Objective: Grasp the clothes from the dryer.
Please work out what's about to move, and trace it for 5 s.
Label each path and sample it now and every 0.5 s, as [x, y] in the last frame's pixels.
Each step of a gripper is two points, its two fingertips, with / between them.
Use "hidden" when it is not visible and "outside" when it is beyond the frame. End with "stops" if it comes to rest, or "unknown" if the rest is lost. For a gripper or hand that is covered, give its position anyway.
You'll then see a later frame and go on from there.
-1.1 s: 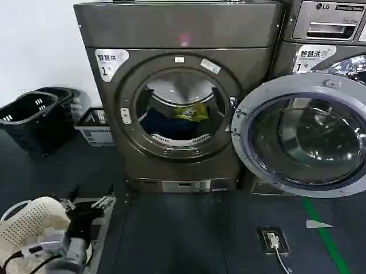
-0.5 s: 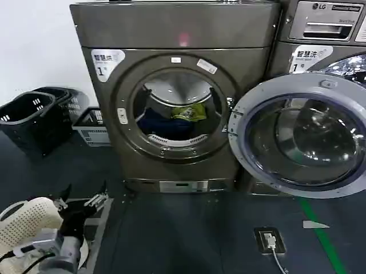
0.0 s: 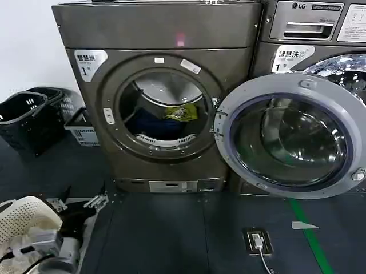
dark blue garment: [156, 124] [147, 124] [144, 124] [142, 126] [141, 131] [140, 139] [139, 146] [137, 154] stops
black two-finger gripper: [70, 186]/[104, 182] [82, 181]/[115, 179] [94, 177]/[126, 176] [96, 175]/[128, 175] [97, 174]/[129, 174] [98, 172]/[130, 173] [97, 174]/[129, 175] [99, 173]/[130, 175] [109, 153]/[137, 155] [129, 130]/[154, 131] [137, 132]/[155, 140]

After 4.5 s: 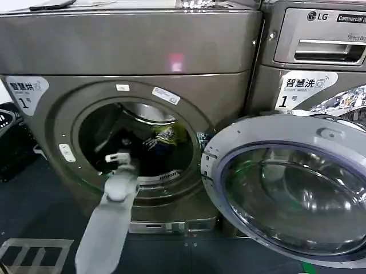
dark blue garment: [137, 154] [137, 154] [137, 154] [137, 154] [137, 154] [138, 155] [140, 156] [148, 154] [157, 152] [163, 148] [158, 141]
black two-finger gripper: [129, 130]/[154, 131] [137, 132]/[155, 140] [144, 135]/[156, 150] [152, 137]/[156, 160] [142, 148]/[141, 170] [142, 156]/[141, 172] [143, 162]/[143, 168] [150, 155]/[150, 159] [157, 145]/[159, 149] [159, 132]/[162, 135] [141, 114]/[145, 115]

